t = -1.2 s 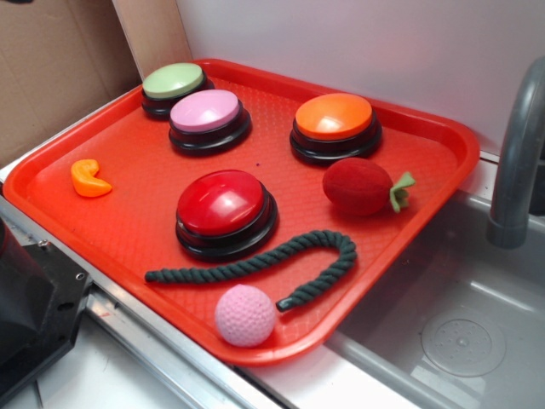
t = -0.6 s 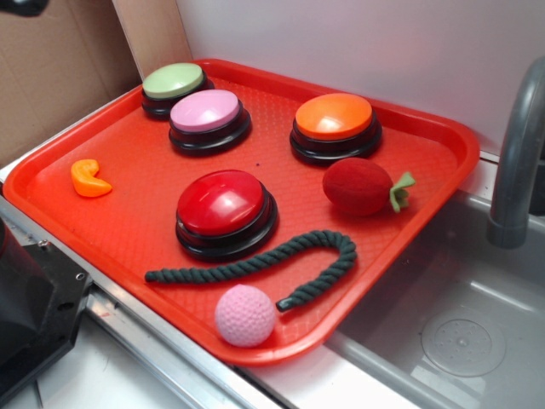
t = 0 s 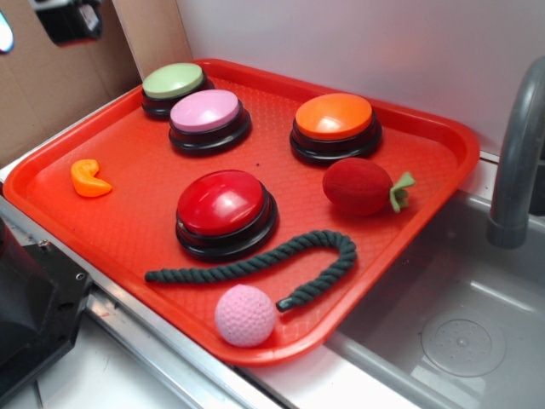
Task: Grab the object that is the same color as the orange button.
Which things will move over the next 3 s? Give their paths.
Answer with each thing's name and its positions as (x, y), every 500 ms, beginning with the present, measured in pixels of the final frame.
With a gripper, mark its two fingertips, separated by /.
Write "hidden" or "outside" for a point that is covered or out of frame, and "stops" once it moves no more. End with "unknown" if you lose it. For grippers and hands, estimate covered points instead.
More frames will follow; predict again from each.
small curved orange toy: (89, 179) (89, 179) (89, 179) (89, 179) (94, 177) (96, 175) (89, 159)
robot's right gripper: (10, 53)/(81, 43) (24, 107)/(91, 85) (43, 149)/(105, 128) (57, 179)/(115, 158) (74, 185)/(113, 171) (81, 184)/(112, 172) (74, 169)/(105, 158)

